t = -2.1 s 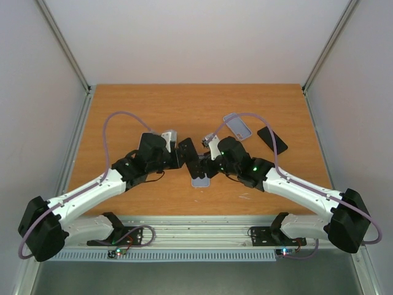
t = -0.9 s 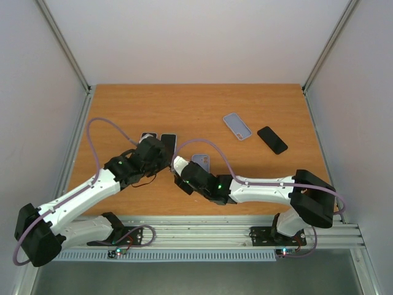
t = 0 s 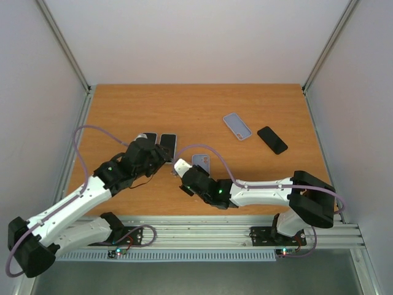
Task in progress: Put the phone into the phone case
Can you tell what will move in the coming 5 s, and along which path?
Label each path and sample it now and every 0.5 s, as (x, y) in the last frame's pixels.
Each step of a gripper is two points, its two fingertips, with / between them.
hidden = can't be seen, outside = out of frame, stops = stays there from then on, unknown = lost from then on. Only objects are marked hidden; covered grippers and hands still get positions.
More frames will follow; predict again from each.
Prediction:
black phone: (181, 174) (180, 156) (184, 151) (185, 146) (184, 141) (186, 142) (191, 148) (193, 151) (196, 153) (202, 159) (202, 162)
robot's left gripper: (163, 157)/(170, 150) (156, 160)/(165, 153) (167, 156)/(176, 152) (181, 150)/(184, 149) (183, 147)/(183, 147) (182, 146)/(182, 147) (187, 154)/(187, 155) (188, 157)/(188, 157) (187, 158)/(189, 159) (182, 167)/(190, 164) (186, 172)/(195, 168)
robot's right gripper: (182, 172)/(182, 171) (186, 167)/(187, 166) (190, 165)/(191, 164) (192, 162)/(192, 161) (193, 157)/(194, 156) (193, 155)/(193, 153) (196, 154)/(197, 148) (196, 154)/(196, 153) (199, 156)/(199, 155) (203, 158)/(204, 157) (203, 163)/(204, 163)

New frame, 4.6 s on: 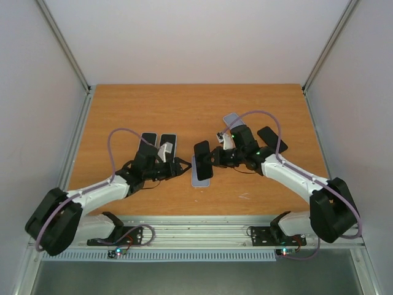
black phone: (203, 160) (202, 163) (200, 166) (200, 168) (201, 169) (205, 172) stops
robot's left gripper: (183, 169)/(192, 166) (187, 173)/(197, 169) (191, 175)/(199, 171) (193, 176)/(200, 173) (194, 177)/(201, 175) (195, 180)/(202, 178) (194, 183)/(201, 182) (194, 185)/(200, 183) (196, 186)/(201, 184) (195, 186)/(201, 185) (188, 182)/(196, 180)
robot's right gripper: (204, 161)/(205, 160) (202, 163)/(203, 163) (202, 168)/(203, 168) (199, 169)/(200, 169) (201, 170)/(202, 170) (204, 174)/(210, 174) (211, 178)/(215, 177) (212, 184)/(212, 184) (210, 185)/(210, 185) (211, 186)/(211, 186) (210, 180)/(213, 178)

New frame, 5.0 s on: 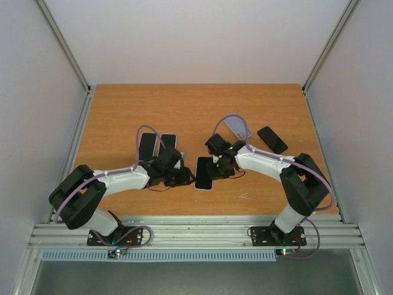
robot's left gripper: (188, 181)/(196, 180) (191, 165)/(199, 165) (194, 166)/(200, 166) (196, 167)/(201, 168) (195, 168)/(202, 169) (191, 173)/(198, 174) (190, 183)/(198, 184) (193, 183)/(201, 184) (188, 181)/(197, 182) (191, 160)/(200, 160) (194, 159)/(202, 160)
robot's right gripper: (210, 178)/(213, 176) (213, 161)/(215, 160) (211, 160)/(212, 160) (212, 161)/(212, 161) (212, 163)/(212, 163) (209, 174)/(212, 172) (209, 187)/(212, 185) (211, 187)/(211, 187) (209, 186)/(211, 185) (212, 167)/(215, 166) (212, 160)/(214, 159)

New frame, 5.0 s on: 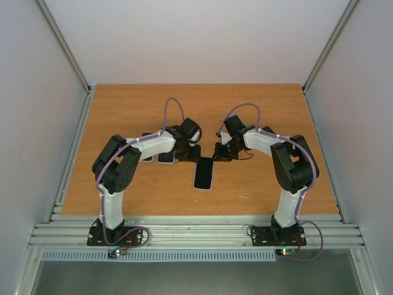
black phone: (204, 173) (204, 173) (204, 173) (202, 175) (202, 175) hidden hidden (197, 163) (190, 150) (187, 148) (186, 150)
lavender phone case: (204, 173) (204, 173) (204, 173) (202, 175) (202, 175) hidden hidden (197, 163) (190, 150) (187, 148) (186, 150)
robot's left gripper: (194, 159)/(201, 160) (197, 160)/(201, 161) (197, 160)/(201, 161) (186, 163)/(197, 166) (185, 174)/(204, 182) (192, 181)/(211, 191) (192, 178)/(209, 187) (188, 166)/(204, 173) (181, 155)/(197, 159) (179, 154)/(195, 158) (176, 157)/(193, 160)
robot's right gripper: (212, 160)/(214, 160) (212, 161)/(212, 160) (211, 161)/(212, 161) (213, 162)/(215, 161) (220, 170)/(234, 164) (221, 172)/(239, 164) (219, 173)/(237, 165) (219, 174)/(237, 166) stops

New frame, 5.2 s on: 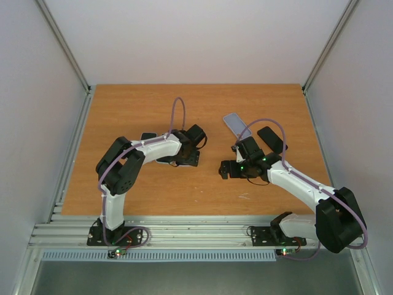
lavender phone case: (237, 126) (237, 126) (237, 126) (237, 126) (237, 126) (238, 129) (232, 140) (214, 152) (206, 158) (198, 163) (195, 166)
robot's left gripper: (175, 157)/(193, 161) (171, 150)/(193, 154) (149, 139)/(172, 143) (135, 142)/(159, 147) (133, 141)/(157, 147) (129, 141)/(154, 145) (138, 144)/(161, 146) (152, 145)/(172, 145) (168, 152)/(181, 150) (179, 160)/(186, 158) (184, 160)/(184, 160)
robot's right gripper: (219, 177)/(237, 168) (220, 166)/(239, 156) (224, 148)/(239, 139) (227, 133)/(234, 128) (229, 133)/(233, 130) (232, 133)/(232, 133) (226, 143)/(226, 143) (210, 159)/(210, 159) (203, 175)/(203, 175) (199, 180)/(199, 180) (201, 181)/(201, 181)

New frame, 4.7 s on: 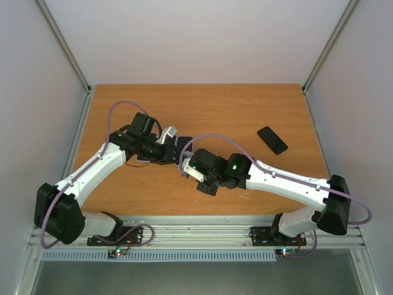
lavender phone case: (195, 166) (195, 167) (192, 165) (190, 154) (193, 151) (193, 150) (194, 149) (201, 150) (207, 162) (208, 170) (207, 174)
robot's left gripper: (183, 160)/(186, 160) (183, 161)/(183, 161) (176, 166)/(176, 166) (174, 161)/(174, 161) (176, 160)/(176, 160) (177, 159)/(177, 159) (177, 161)/(177, 161) (176, 166)/(179, 162) (162, 165)/(173, 161) (150, 166)/(171, 164) (149, 167)/(170, 165)
robot's right gripper: (199, 181)/(199, 181) (201, 181)/(201, 175) (202, 178)/(208, 165) (201, 175)/(215, 166) (197, 162)/(210, 158) (198, 156)/(208, 155) (199, 152)/(201, 152) (209, 152)/(211, 152) (213, 162)/(214, 162) (215, 169)/(215, 169) (211, 170)/(213, 169)

